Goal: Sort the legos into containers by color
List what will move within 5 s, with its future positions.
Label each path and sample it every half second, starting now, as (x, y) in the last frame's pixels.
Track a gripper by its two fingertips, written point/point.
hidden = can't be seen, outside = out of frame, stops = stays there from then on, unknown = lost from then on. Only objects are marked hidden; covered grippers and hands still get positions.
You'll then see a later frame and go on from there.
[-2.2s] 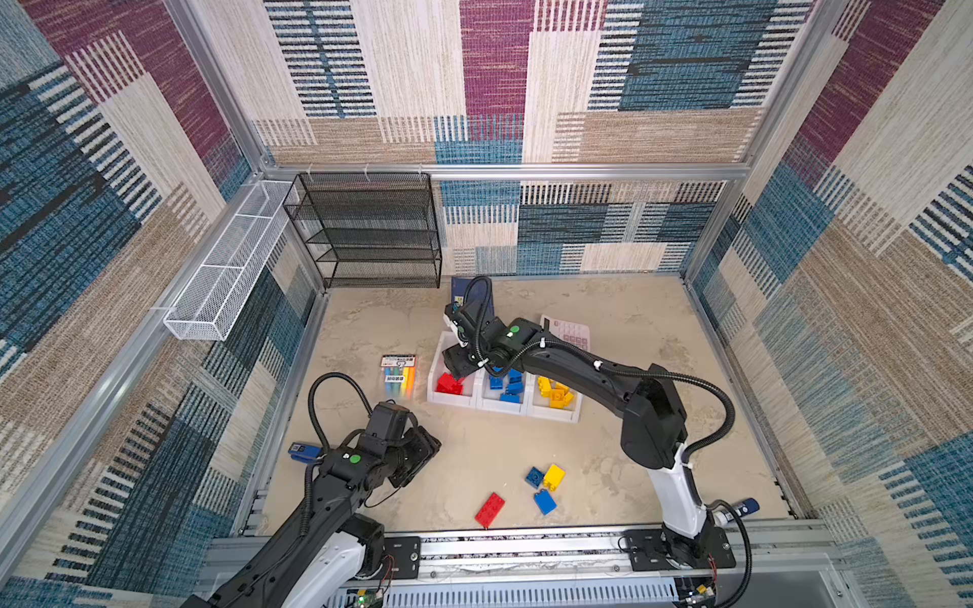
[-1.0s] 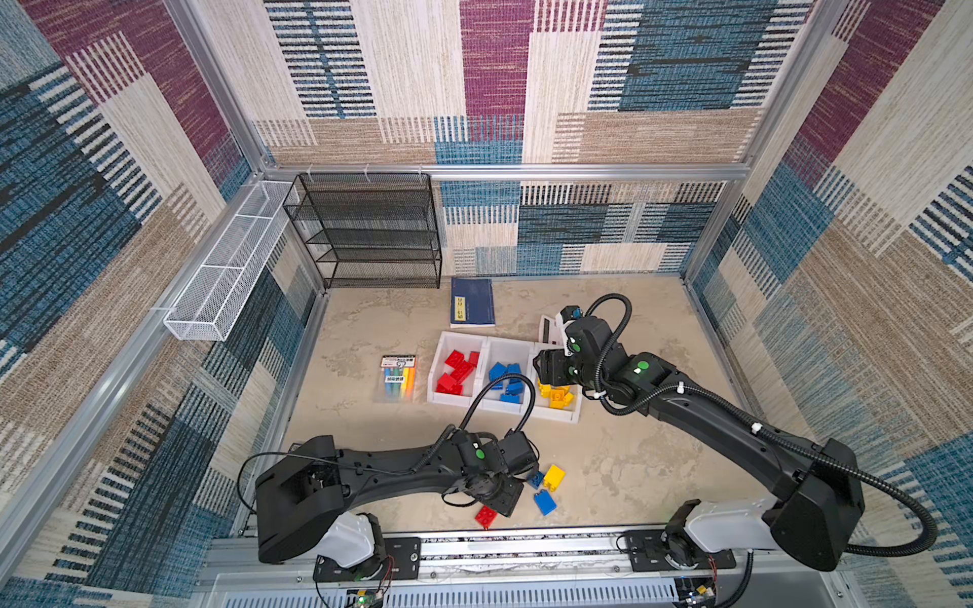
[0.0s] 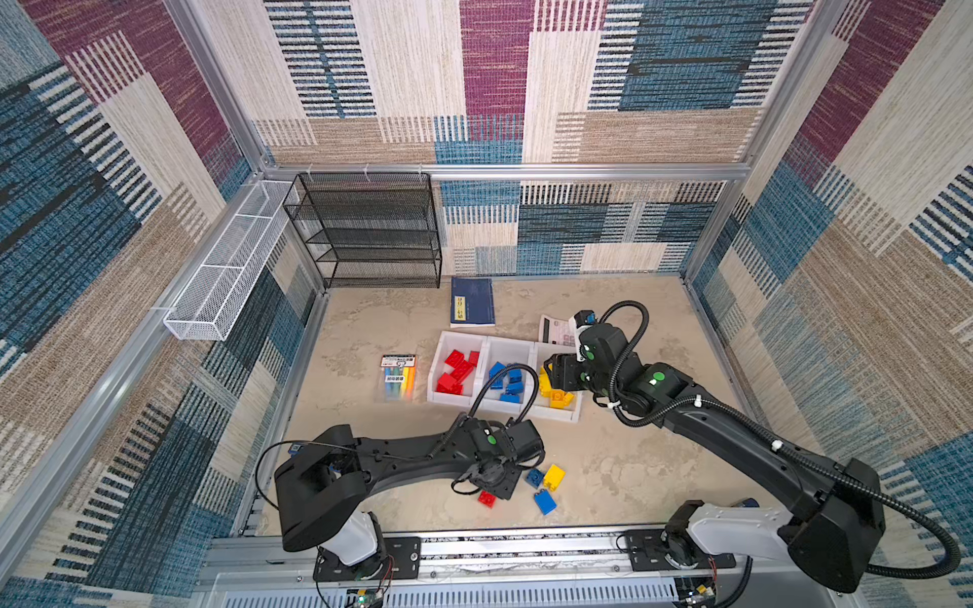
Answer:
red lego brick: (491, 491) (472, 406) (455, 366) stops
robot's left gripper: (491, 478)/(503, 485) (458, 378)/(471, 379) (450, 357)/(463, 356) (444, 358)/(466, 357) (431, 402)/(453, 397) (429, 417)/(451, 409) (429, 425)/(451, 416) stops
robot's right gripper: (545, 364)/(573, 363) (549, 364)/(577, 363) (554, 370)/(581, 370) (554, 373)/(582, 372) (563, 423)/(590, 423) (553, 464)/(580, 464) (546, 469)/(571, 470) (556, 474)/(573, 475) (545, 475)/(576, 473) (553, 493)/(578, 489) (550, 463)/(568, 460)

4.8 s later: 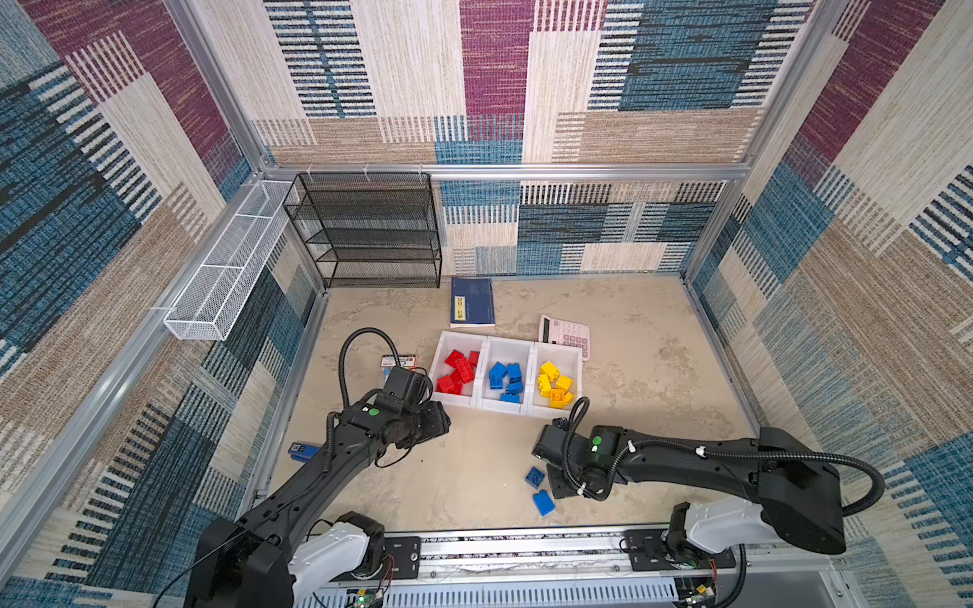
dark blue lego brick: (535, 477) (535, 477) (535, 477) (535, 477) (535, 477) hidden hidden hidden hidden hidden (506, 385)
robot's left gripper: (428, 430)/(450, 422) (426, 431)/(448, 421) (426, 435)/(448, 425) (456, 438)/(480, 435) (510, 453)/(533, 461) (531, 472)/(551, 486) (531, 471)/(542, 479) (507, 383)/(519, 386) (495, 377)/(518, 383) (484, 385)/(508, 390) (453, 407)/(478, 406)
robot's right gripper: (554, 486)/(572, 483) (549, 393)/(567, 392) (537, 379)/(568, 374) (547, 373)/(581, 371) (583, 388)/(618, 395) (589, 391)/(623, 400) (589, 392)/(622, 401) (589, 391)/(622, 400) (588, 392)/(620, 401) (587, 397)/(617, 405) (551, 459)/(579, 457)

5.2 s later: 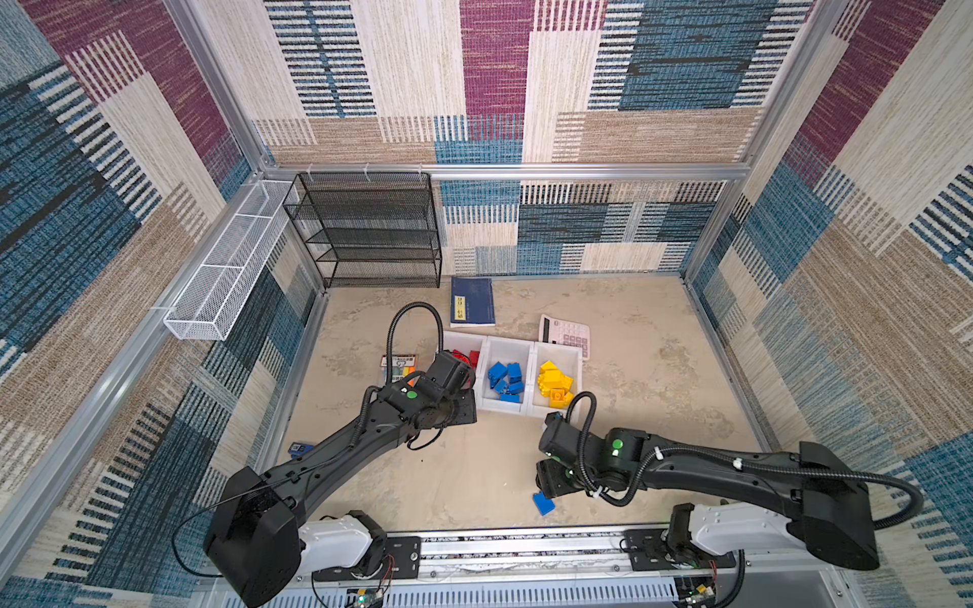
bright blue lego brick: (544, 502) hidden hidden hidden (503, 377) stops
robot's left gripper: (450, 410)/(475, 408) (448, 412)/(473, 408) (446, 415)/(470, 411) (441, 416)/(465, 411) (436, 422)/(460, 416) (435, 423)/(459, 417) (382, 376)/(426, 368) (362, 388)/(402, 385) (360, 374)/(398, 371) (364, 367)/(402, 365) (365, 366)/(402, 364)
robot's right gripper: (538, 483)/(566, 476) (538, 506)/(559, 498) (536, 508)/(549, 502) (515, 432)/(528, 428) (500, 360)/(521, 353) (498, 362)/(528, 352) (551, 310)/(592, 304) (638, 375)/(680, 383) (630, 360)/(668, 364) (627, 354)/(665, 355) (626, 354)/(664, 355)

